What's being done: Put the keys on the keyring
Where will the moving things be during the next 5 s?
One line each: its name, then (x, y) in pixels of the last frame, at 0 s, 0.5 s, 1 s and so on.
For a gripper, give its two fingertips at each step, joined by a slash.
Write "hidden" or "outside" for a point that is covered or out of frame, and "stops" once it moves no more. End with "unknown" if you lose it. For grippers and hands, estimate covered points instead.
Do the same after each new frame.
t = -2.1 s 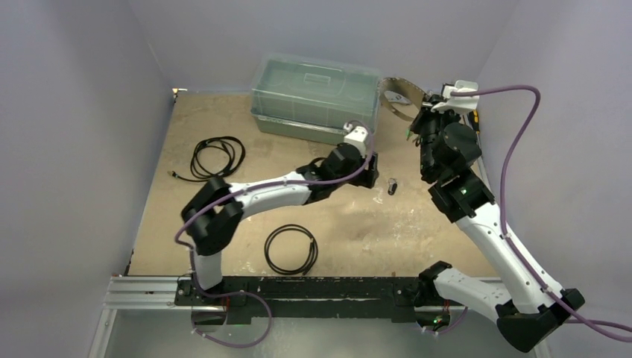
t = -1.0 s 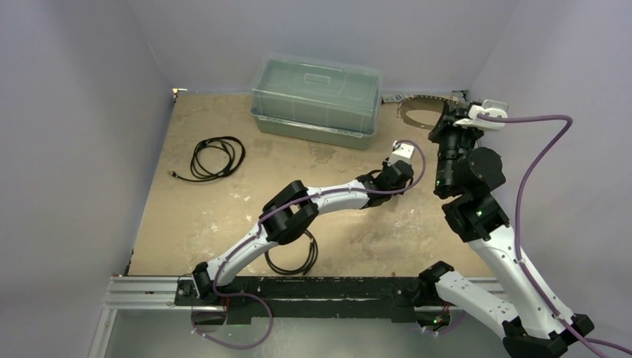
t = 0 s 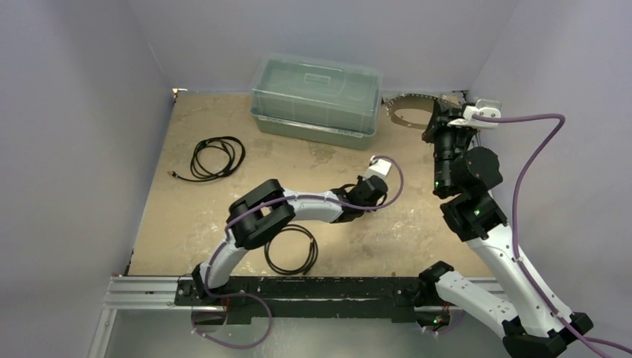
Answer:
large metal keyring: (412, 111) (394, 116) (377, 123) (356, 141) (331, 160) (323, 168) (324, 168) (324, 168) (324, 169) (320, 174) (313, 188)
small black-headed key: hidden hidden hidden hidden hidden hidden (281, 188) (276, 185) (264, 183) (264, 186) (262, 188)
robot's left gripper: (371, 193)/(372, 194) (344, 201)/(345, 201) (326, 199)/(327, 200) (301, 186)/(302, 187) (278, 181)/(279, 182) (284, 178)/(285, 179) (281, 173)/(282, 174) (273, 173)/(275, 173) (265, 173)/(266, 174) (263, 173)/(264, 174) (262, 178)/(263, 179)
robot's right gripper: (440, 99)/(440, 99) (415, 99)/(415, 99) (397, 111)/(397, 111) (372, 127)/(372, 127) (342, 143)/(342, 143) (334, 148)/(334, 148) (336, 147)/(336, 147) (336, 147)/(336, 147) (335, 149)/(335, 149) (330, 154)/(330, 154) (318, 167)/(318, 167)

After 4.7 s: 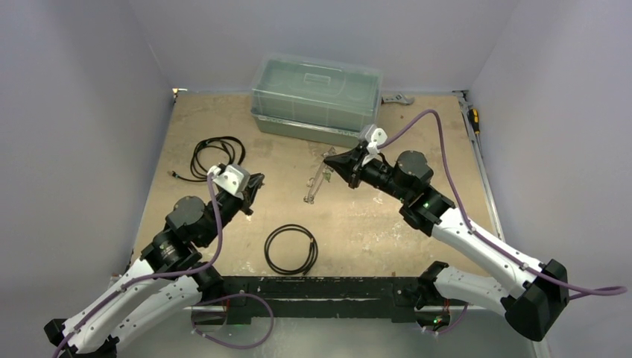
large metal keyring: (318, 177) (308, 198) (302, 221) (301, 232) (299, 243) (301, 243) (304, 242) (307, 241) stops
small black-headed key: (261, 183) (263, 192) (276, 207) (282, 214) (288, 220) (288, 209) (288, 197) (292, 190) (295, 212) stops
robot's left gripper: (262, 173)/(263, 174) (263, 181)/(264, 182) (279, 199)/(280, 201) (288, 214)/(289, 215) (288, 218)/(288, 220) (292, 231)/(292, 233) (293, 219)/(293, 221) (295, 177)/(296, 178) (292, 200)/(293, 200) (304, 200)/(309, 203) (301, 195)/(307, 200)
robot's right gripper: (325, 158)/(325, 158) (311, 178)/(311, 178) (302, 204)/(302, 204) (298, 220)/(298, 220) (297, 228)/(297, 228) (298, 234)/(298, 234) (301, 236)/(301, 236) (307, 224)/(307, 224) stops

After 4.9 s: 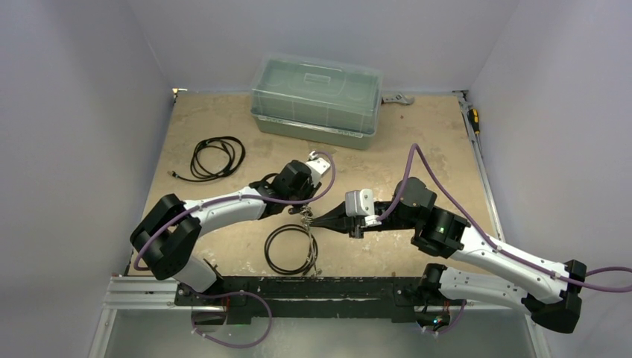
small black-headed key: (294, 211) hidden hidden hidden hidden hidden hidden (297, 195) (291, 204) (292, 216) (293, 218)
robot's left gripper: (302, 193)/(308, 198) (299, 202)/(304, 206) (300, 206)/(304, 209) (301, 205)/(304, 208) (303, 205)/(305, 206) (304, 205)/(305, 206) (307, 194)/(307, 194) (296, 179)/(297, 180) (292, 201)/(292, 203) (294, 212)/(295, 214) (294, 216)/(294, 218)

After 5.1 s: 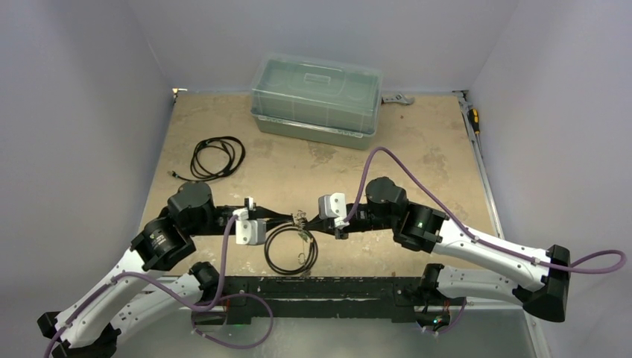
small black-headed key: (293, 219) (296, 225) (297, 229) (297, 231) (298, 231) (299, 231) (299, 231) (299, 230) (300, 226) (301, 221) (302, 220)
robot's left gripper: (294, 217)/(294, 219) (297, 223)/(297, 225) (299, 226)/(299, 227) (299, 229)/(299, 230) (300, 232)/(299, 234) (300, 232)/(299, 234) (300, 233)/(299, 234) (298, 226)/(296, 238) (297, 214)/(296, 237) (301, 198)/(305, 228) (294, 188)/(303, 226)

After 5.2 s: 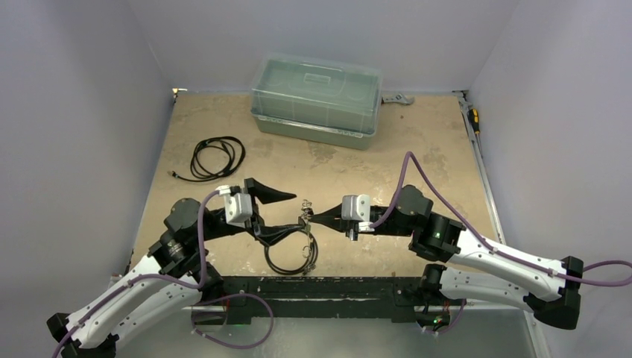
robot's left gripper: (297, 196)/(303, 224) (305, 211)/(306, 224) (307, 214)/(308, 222) (308, 214)/(308, 219) (308, 215)/(308, 217) (299, 214)/(300, 216) (295, 215)/(295, 217) stops

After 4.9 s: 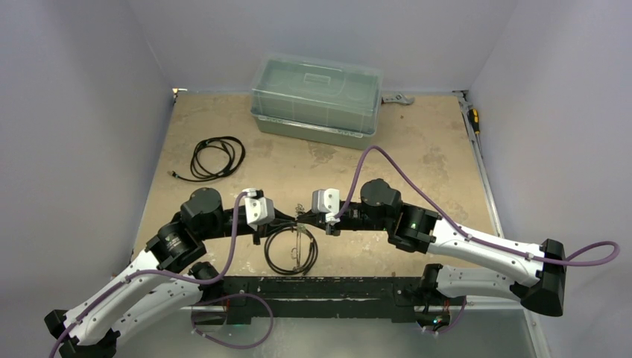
robot's left gripper: (296, 220)/(297, 222) (294, 201)/(300, 231) (282, 196)/(290, 226) (295, 212)/(297, 225) (297, 211)/(298, 220) (299, 212)/(299, 217) (300, 215)/(300, 216) (299, 210)/(300, 221) (285, 182)/(298, 220) (265, 159)/(291, 183) (275, 165)/(296, 196)

